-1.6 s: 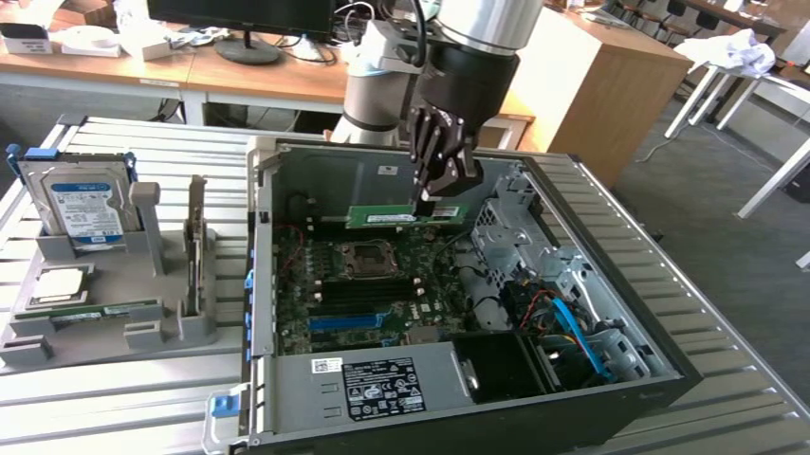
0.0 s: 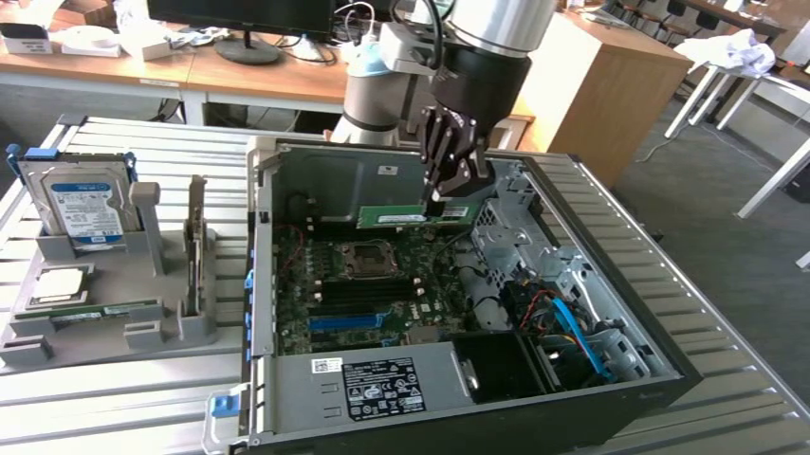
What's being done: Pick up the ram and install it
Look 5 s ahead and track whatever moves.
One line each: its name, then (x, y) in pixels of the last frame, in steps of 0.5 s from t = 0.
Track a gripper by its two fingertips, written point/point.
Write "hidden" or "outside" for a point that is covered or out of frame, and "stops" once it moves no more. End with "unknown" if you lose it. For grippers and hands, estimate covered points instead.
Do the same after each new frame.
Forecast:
green RAM stick: (416, 216) (420, 216) (423, 216) (427, 216) (429, 216) (433, 216) (437, 216) (439, 216) (442, 216) stops
gripper: (429, 212)/(430, 214) (432, 212)/(433, 214) (435, 213)/(436, 214) (438, 213)/(439, 214) (441, 213)/(442, 214) (445, 213)/(445, 214) (448, 213)/(449, 214) (451, 213)/(452, 214) (453, 213)/(454, 215) stops

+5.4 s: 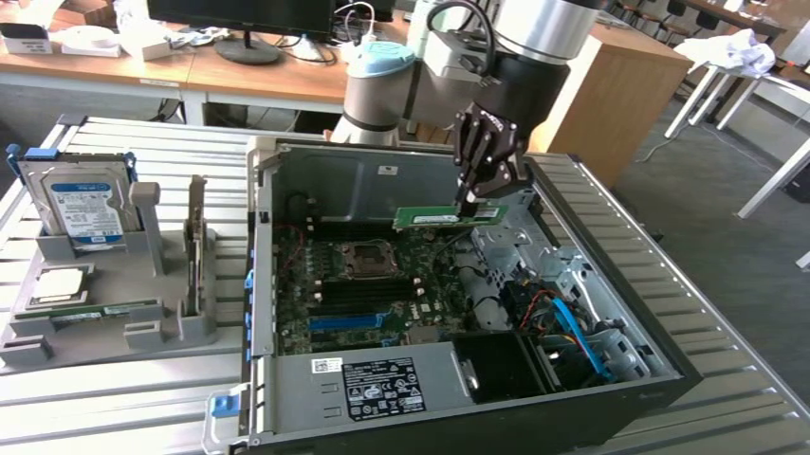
green RAM stick: (451, 216) (454, 216) (460, 216) (468, 216) (471, 213) (473, 209) (474, 207) (473, 207) (470, 208) (464, 210) (461, 212)
gripper: (462, 213)/(463, 215) (466, 213)/(467, 215) (470, 213)/(471, 215) (480, 213)/(481, 215) (485, 211)/(486, 213) (483, 207)/(484, 209) (482, 206)/(483, 207) (482, 206)/(482, 207) (479, 207)/(480, 208) (473, 208)/(474, 210) (470, 210)/(471, 211)

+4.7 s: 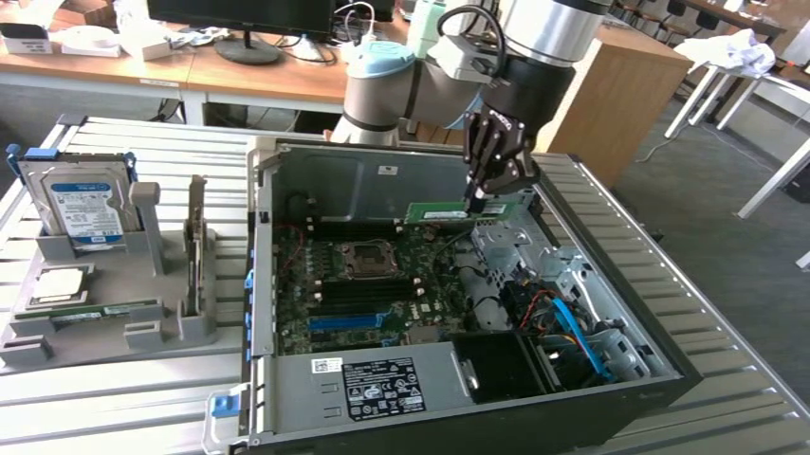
green RAM stick: (462, 211) (461, 212) (459, 214) (455, 220) (454, 222) (453, 223) (451, 227) (448, 231) (447, 232) stops
gripper: (471, 209)/(471, 211) (470, 210)/(471, 211) (469, 212)/(470, 213) (468, 213)/(468, 214) (463, 219)/(464, 221) (463, 220)/(464, 222) (459, 229)/(459, 230) (458, 229)/(459, 231) stops

